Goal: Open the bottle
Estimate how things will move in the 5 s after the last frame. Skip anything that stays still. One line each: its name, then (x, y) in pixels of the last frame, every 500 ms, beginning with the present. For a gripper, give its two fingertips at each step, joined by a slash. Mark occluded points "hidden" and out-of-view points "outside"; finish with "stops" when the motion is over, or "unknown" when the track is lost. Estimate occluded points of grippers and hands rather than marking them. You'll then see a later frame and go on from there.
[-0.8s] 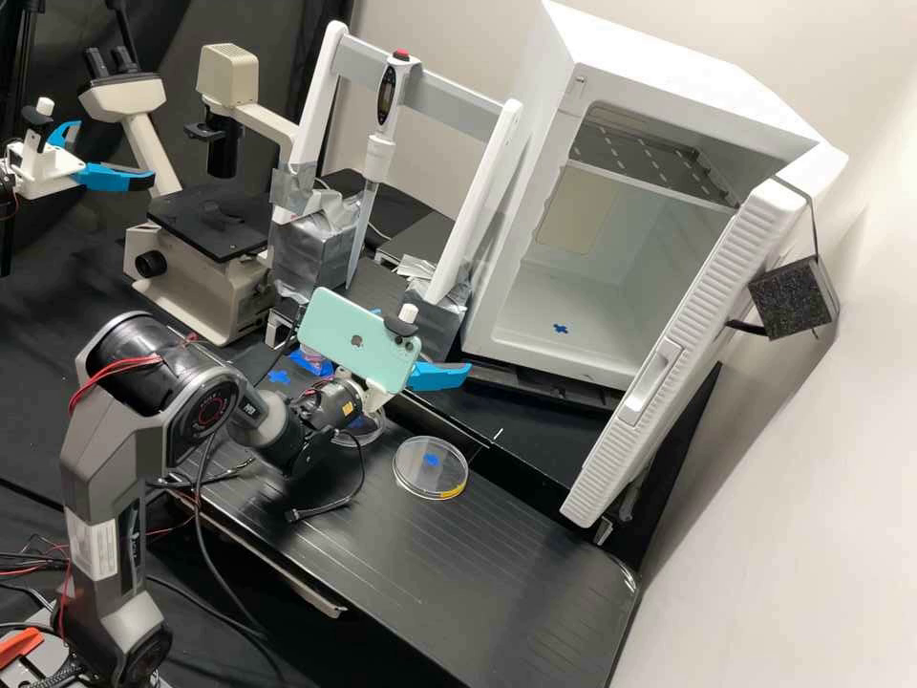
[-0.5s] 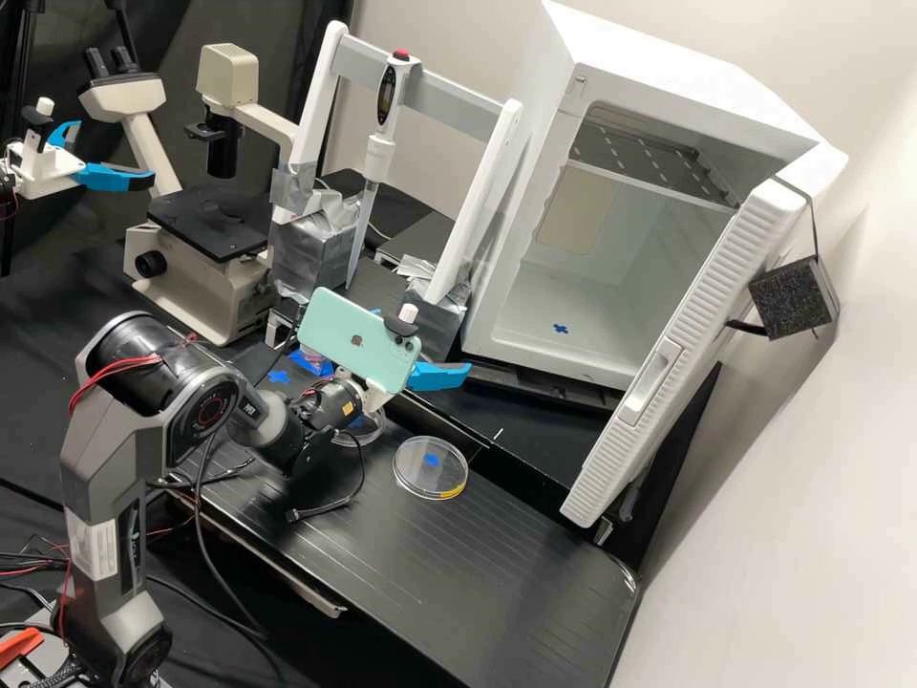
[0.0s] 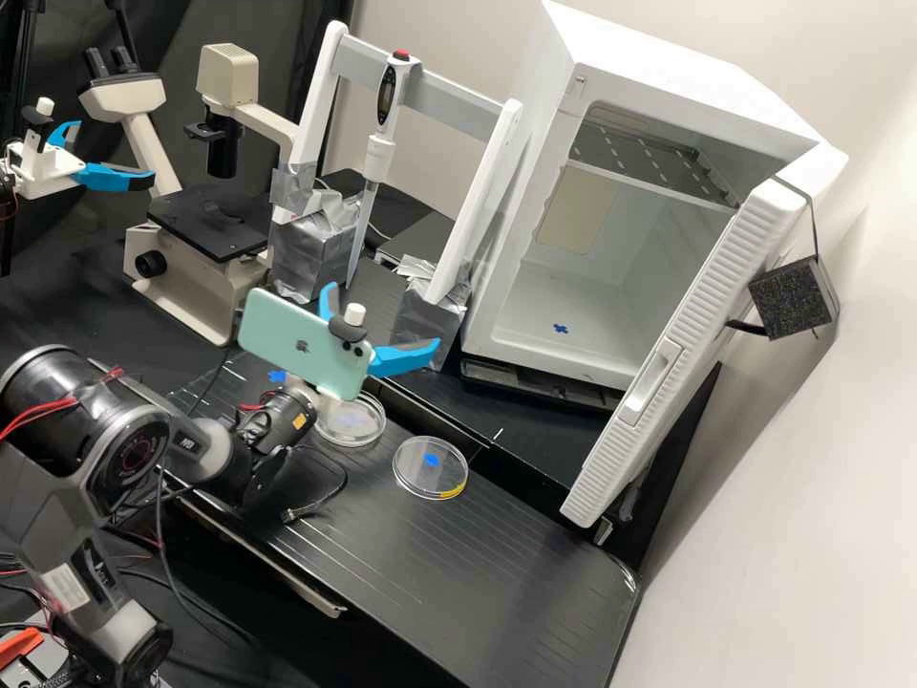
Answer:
white bottle cap: hidden (318, 335) (318, 335) hidden hidden hidden (318, 335) (318, 335) (318, 334) (321, 323) (325, 313)
robot's right gripper: (445, 350)/(340, 288) (378, 332)/(265, 290) (336, 307)/(324, 303) (342, 316)/(331, 312) (353, 324)/(341, 320) (347, 320)/(336, 316) (341, 319)/(330, 315) (339, 318)/(327, 314) (337, 318)/(326, 315) (338, 314)/(326, 310) (344, 305)/(332, 301)

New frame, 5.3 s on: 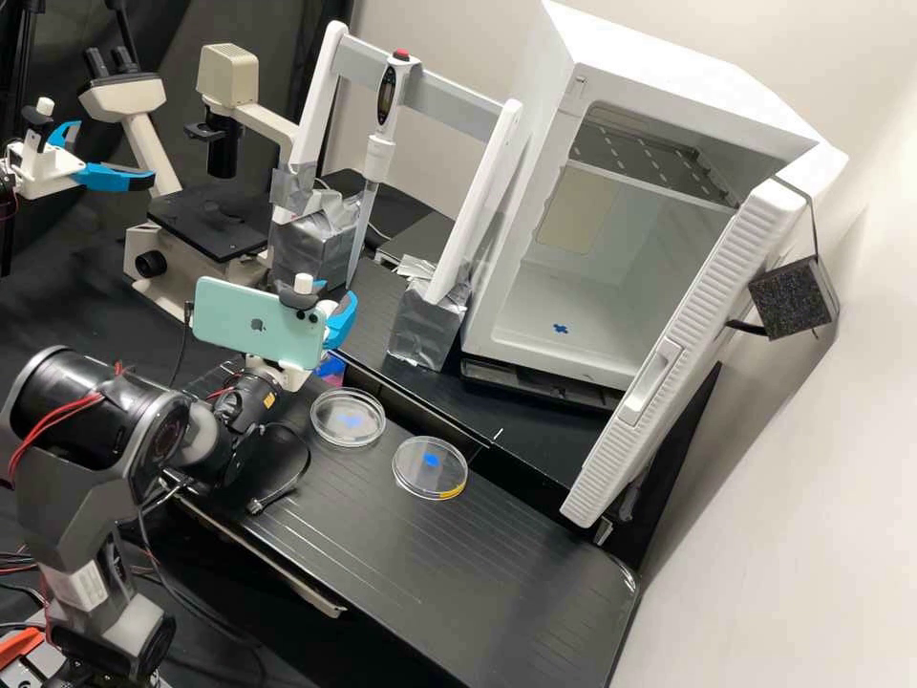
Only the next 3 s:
white bottle cap: (327, 307) (308, 330) (291, 348) (284, 358) hidden hidden hidden
robot's right gripper: (347, 294)/(335, 290) (332, 318)/(320, 314) (304, 333)/(291, 329) (352, 371)/(236, 330) (348, 363)/(230, 323) (388, 360)/(271, 305) (437, 395)/(334, 309)

